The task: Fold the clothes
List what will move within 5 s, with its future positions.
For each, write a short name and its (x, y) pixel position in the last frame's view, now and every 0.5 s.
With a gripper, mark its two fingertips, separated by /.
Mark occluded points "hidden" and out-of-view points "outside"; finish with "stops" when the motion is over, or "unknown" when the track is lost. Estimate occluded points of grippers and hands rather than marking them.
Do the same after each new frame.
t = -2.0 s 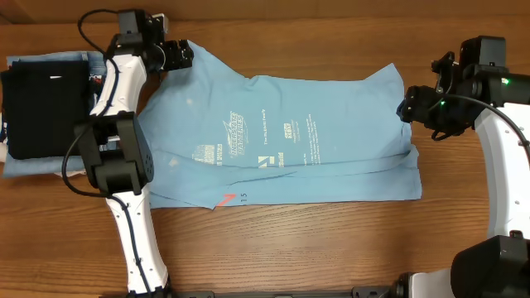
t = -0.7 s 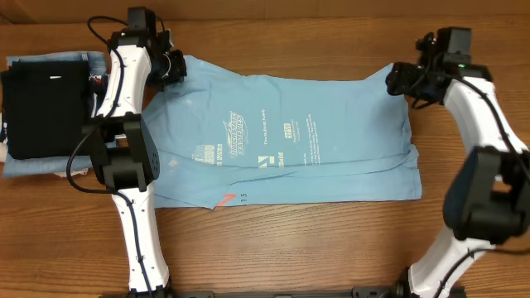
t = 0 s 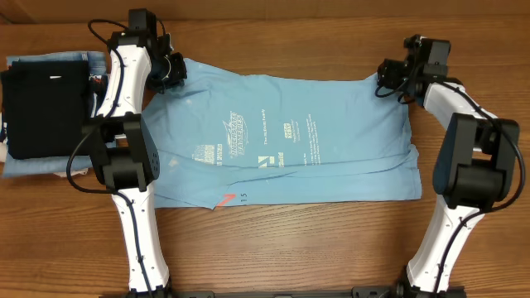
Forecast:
light blue printed t-shirt: (275, 137) (275, 137) (275, 137) (275, 137) (275, 137) (275, 139) (275, 151) (275, 156) (277, 164) (277, 167) (276, 170)
robot's left gripper: (182, 82)/(183, 82) (189, 82)/(190, 82) (189, 83)/(190, 83) (189, 84)/(190, 84) (186, 73)/(186, 73) (183, 77)/(183, 77) (168, 104)/(169, 104) (163, 102)/(164, 102) (162, 124)/(162, 123) (165, 155)/(165, 155) (167, 179)/(167, 179)
robot's right gripper: (379, 72)/(403, 76) (382, 76)/(404, 79) (379, 73)/(401, 74) (389, 72)/(394, 73) (393, 70)/(393, 70) (399, 75)/(399, 75) (420, 105)/(420, 105) (426, 120)/(426, 120) (425, 130)/(425, 130) (416, 159)/(416, 159) (420, 168)/(420, 168)

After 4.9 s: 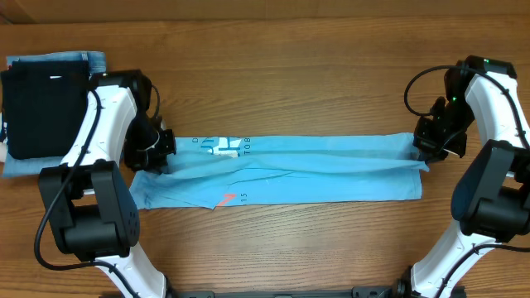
light blue printed t-shirt: (277, 170) (275, 170) (275, 171) (275, 171) (275, 171) (274, 171) (295, 170) (297, 169) (287, 170) (283, 170) (279, 170)
robot's left gripper: (167, 175)/(167, 175) (162, 183)/(163, 183) (154, 187)/(163, 185) (164, 166)/(169, 165) (156, 149)/(168, 146) stops
robot's right gripper: (420, 164)/(420, 164) (421, 173)/(423, 174) (424, 173)/(430, 175) (424, 157)/(437, 165) (411, 166)/(427, 176) (402, 172)/(413, 177) (426, 174)/(427, 174) (423, 161)/(423, 161) (355, 164)/(356, 164) (329, 164)/(337, 164) (342, 155)/(354, 154)

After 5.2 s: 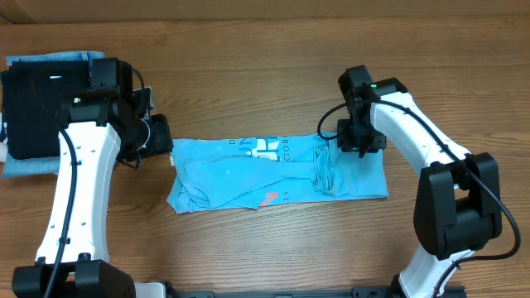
light blue printed t-shirt: (277, 171) (277, 171) (277, 171) (277, 171) (278, 171) (271, 171) (225, 168) (217, 167) (237, 169) (246, 170) (248, 169)
robot's left gripper: (154, 150)/(172, 146) (153, 153)/(173, 147) (149, 155)/(177, 147) (163, 172)/(191, 165) (184, 180)/(202, 174) (198, 178)/(198, 178) (121, 161)/(121, 160) (167, 141)/(167, 141) (220, 145)/(220, 145) (260, 138)/(260, 138) (268, 144)/(271, 144)
robot's right gripper: (349, 149)/(362, 149) (334, 155)/(346, 155) (321, 160)/(332, 159) (370, 124)/(387, 126) (370, 126)/(387, 128) (371, 128)/(388, 130) (391, 127)/(408, 131) (395, 129)/(412, 132) stops

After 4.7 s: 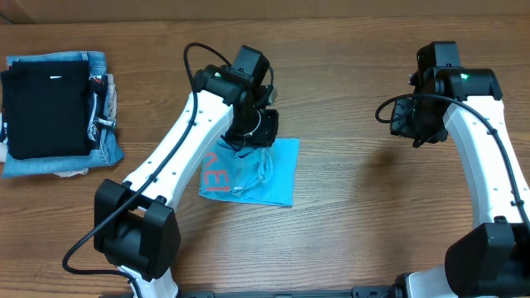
robot's left gripper: (268, 143)/(268, 143) (267, 145)/(283, 146) (227, 141)/(242, 139) (180, 138)/(195, 132) (196, 162)/(212, 157) (198, 168)/(215, 163) stops
robot's right gripper: (395, 130)/(413, 134) (395, 131)/(413, 135) (377, 130)/(396, 133) (290, 152)/(308, 146) (261, 165)/(280, 155) (277, 172)/(279, 171) (315, 195)/(320, 194) (295, 171)/(312, 168) (284, 171)/(300, 168) (320, 183)/(320, 183) (313, 181)/(326, 180)

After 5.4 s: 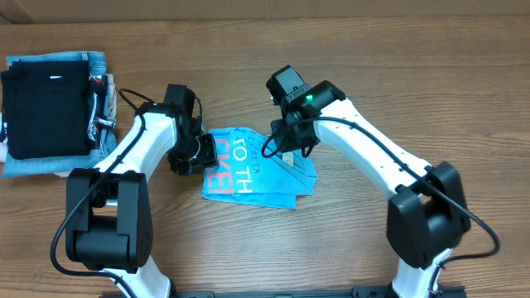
light blue printed t-shirt: (258, 167) (258, 167) (258, 166) (258, 166) (258, 166) (258, 166) (258, 167) (262, 168) (274, 167) stops
robot's left gripper: (201, 170)/(218, 166) (201, 171)/(218, 166) (201, 171)/(218, 166) (201, 171)/(218, 166) (201, 171)/(218, 166) (201, 171)/(218, 166) (201, 171)/(218, 166) (201, 171)/(218, 167) (202, 171)/(219, 166) (222, 163)/(235, 157) (230, 159)/(247, 156)
robot's right gripper: (283, 144)/(296, 141) (293, 146)/(293, 146) (318, 146)/(327, 146) (281, 143)/(291, 142) (270, 150)/(278, 148) (274, 151)/(276, 151) (272, 153)/(273, 153) (304, 155)/(304, 155) (313, 164)/(313, 164) (320, 164)/(323, 164) (306, 136)/(316, 135)

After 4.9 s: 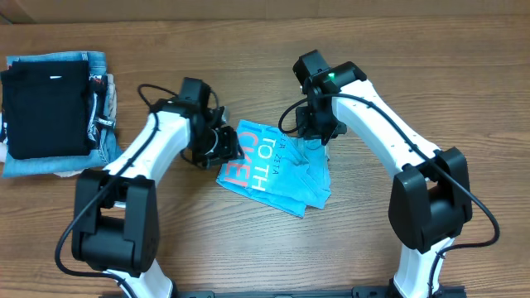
robot's left gripper: (229, 160)/(244, 156) (230, 160)/(248, 158) (230, 162)/(248, 160) (229, 166)/(242, 165) (227, 168)/(241, 167) (227, 168)/(243, 167) (227, 168)/(243, 167) (227, 168)/(243, 167) (229, 169)/(236, 169) stops
robot's right gripper: (309, 136)/(318, 135) (299, 143)/(308, 142) (301, 147)/(305, 147) (308, 150)/(308, 150) (315, 149)/(315, 149) (301, 141)/(310, 141) (298, 146)/(306, 146) (301, 155)/(301, 155) (318, 159)/(318, 159) (328, 167)/(329, 167) (314, 128)/(322, 127)

